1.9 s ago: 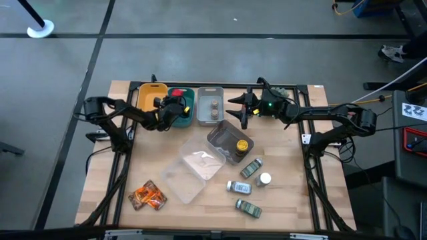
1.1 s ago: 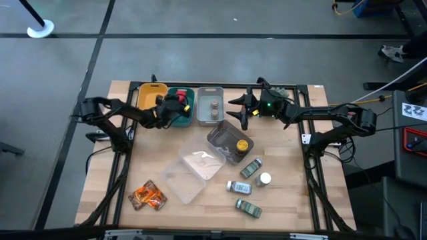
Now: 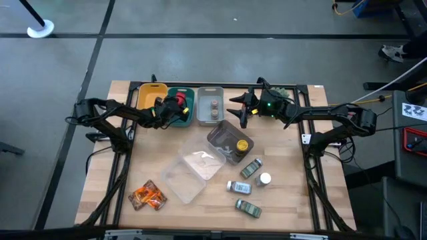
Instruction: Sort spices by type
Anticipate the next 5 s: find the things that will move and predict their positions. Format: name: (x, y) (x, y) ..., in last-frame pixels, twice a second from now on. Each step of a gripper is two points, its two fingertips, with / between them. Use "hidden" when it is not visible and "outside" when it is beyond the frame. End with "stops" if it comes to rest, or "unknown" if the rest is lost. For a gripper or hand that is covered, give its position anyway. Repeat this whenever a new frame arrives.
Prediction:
robot's left gripper: (176, 101)/(183, 105) (179, 99)/(186, 102) (178, 98)/(185, 103) (176, 98)/(183, 102) (174, 99)/(182, 103) (175, 100)/(182, 104) (175, 100)/(182, 104) (175, 97)/(185, 103) (173, 93)/(183, 100) (174, 94)/(183, 103) (181, 102)/(189, 113)

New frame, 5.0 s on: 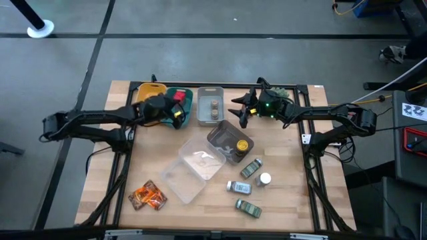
robot's right gripper: (228, 109)/(231, 101) (241, 99)/(248, 94) (243, 103)/(251, 98) (242, 106)/(250, 101) (244, 107)/(251, 103) (242, 107)/(250, 103) (242, 108)/(249, 103) (242, 106)/(249, 101) (242, 106)/(249, 101) (244, 104)/(250, 98) (246, 106)/(253, 100)

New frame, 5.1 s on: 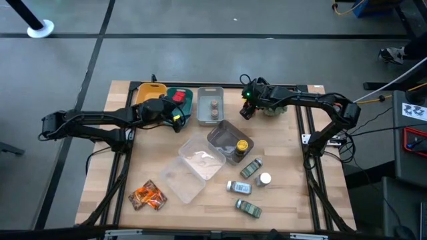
robot's left gripper: (183, 104)/(190, 115) (183, 104)/(190, 115) (183, 104)/(190, 115) (183, 103)/(190, 115) (182, 100)/(189, 113) (193, 109)/(198, 123) (194, 108)/(199, 122) (194, 108)/(199, 122) (178, 108)/(183, 123) (168, 112)/(173, 126) (168, 117)/(173, 129)
robot's right gripper: (246, 106)/(253, 100) (247, 107)/(254, 100) (248, 107)/(254, 101) (246, 110)/(252, 104) (245, 111)/(251, 105) (243, 113)/(249, 107) (242, 115)/(247, 108) stops

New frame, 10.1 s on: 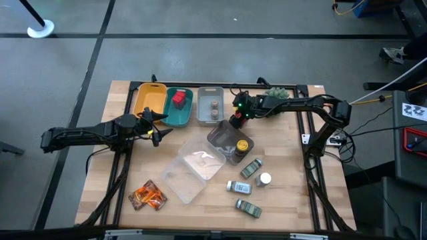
red-capped spice jar: (240, 119) (240, 119) (239, 117) (229, 103) (208, 96) (191, 102) (183, 108) (184, 109) (183, 111) (182, 115) (180, 118)
robot's left gripper: (168, 117)/(173, 129) (168, 117)/(173, 129) (168, 117)/(173, 129) (168, 117)/(173, 129) (168, 117)/(173, 129) (168, 114)/(173, 126) (167, 111)/(172, 124) (163, 103)/(172, 111) (169, 104)/(175, 110) (172, 109)/(177, 114) (172, 110)/(177, 114)
robot's right gripper: (232, 119)/(241, 110) (232, 119)/(241, 111) (234, 118)/(240, 113) (226, 103)/(231, 97) (205, 92)/(210, 86) (185, 102)/(187, 95) (182, 107)/(185, 100) (182, 109)/(185, 102) stops

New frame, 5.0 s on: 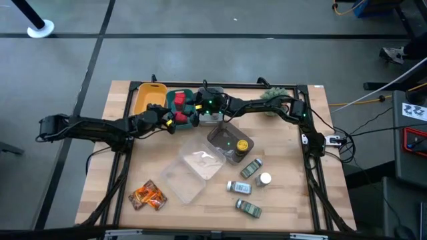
orange printed packet: (147, 196) (147, 196) (147, 196) (147, 196) (147, 196) (147, 196) (147, 196) (148, 196) (149, 196) (152, 194) (156, 192)
robot's left gripper: (172, 110)/(177, 114) (175, 107)/(179, 113) (168, 138)/(167, 146) (155, 159)/(155, 165) (153, 175)/(151, 182) (156, 181)/(153, 188) (155, 182)/(151, 189) (153, 185)/(151, 188) (152, 186)/(152, 187) (152, 189)/(152, 189) (154, 182)/(154, 182)
robot's right gripper: (181, 112)/(186, 103) (185, 106)/(188, 96) (200, 108)/(203, 97) (207, 112)/(210, 101) (206, 134)/(208, 123) (209, 152)/(209, 139) stops

